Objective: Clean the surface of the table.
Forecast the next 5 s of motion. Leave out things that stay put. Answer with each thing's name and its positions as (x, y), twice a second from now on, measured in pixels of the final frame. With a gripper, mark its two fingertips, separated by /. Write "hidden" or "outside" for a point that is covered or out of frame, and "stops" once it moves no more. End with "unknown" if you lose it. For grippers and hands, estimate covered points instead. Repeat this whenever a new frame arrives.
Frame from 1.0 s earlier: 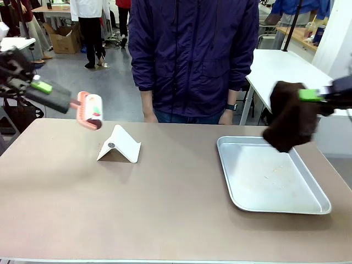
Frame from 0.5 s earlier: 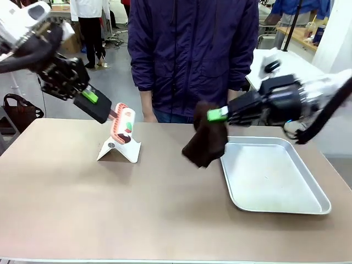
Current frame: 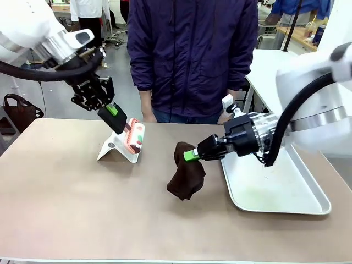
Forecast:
pink lint roller with black handle: (124, 127) (127, 131) (126, 131) (126, 133) (127, 136) (127, 136) (126, 134) (125, 135) stops
dark brown cloth: (186, 172) (189, 169) (191, 169) (192, 167) (189, 166) (187, 167) stops
robot's left gripper: (116, 114)/(111, 116) (121, 118)/(116, 120) (120, 119)/(115, 121) (120, 120)/(114, 122) (122, 125)/(117, 127) (124, 125)/(119, 127) (119, 123)/(114, 125) (121, 123)/(113, 127) (121, 122)/(107, 128) (117, 113)/(95, 123) (101, 104)/(82, 118)
robot's right gripper: (185, 158)/(185, 157) (188, 158)/(187, 156) (186, 161)/(186, 160) (193, 152)/(192, 151) (186, 154)/(185, 153) (183, 157)/(182, 156) (182, 158)/(181, 157) (182, 159)/(180, 156) (185, 161)/(178, 154) (193, 161)/(182, 148) (211, 156)/(203, 139)

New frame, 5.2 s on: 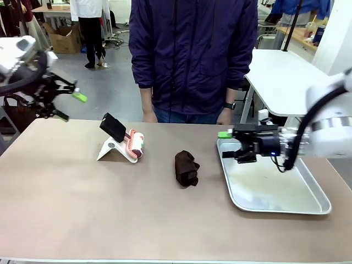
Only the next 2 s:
robot's left gripper: (85, 102)/(70, 119) (42, 105)/(45, 125) (26, 110)/(37, 127) (29, 106)/(38, 125) (29, 106)/(38, 125)
robot's right gripper: (221, 155)/(219, 136) (258, 155)/(266, 134) (271, 155)/(281, 134) stops

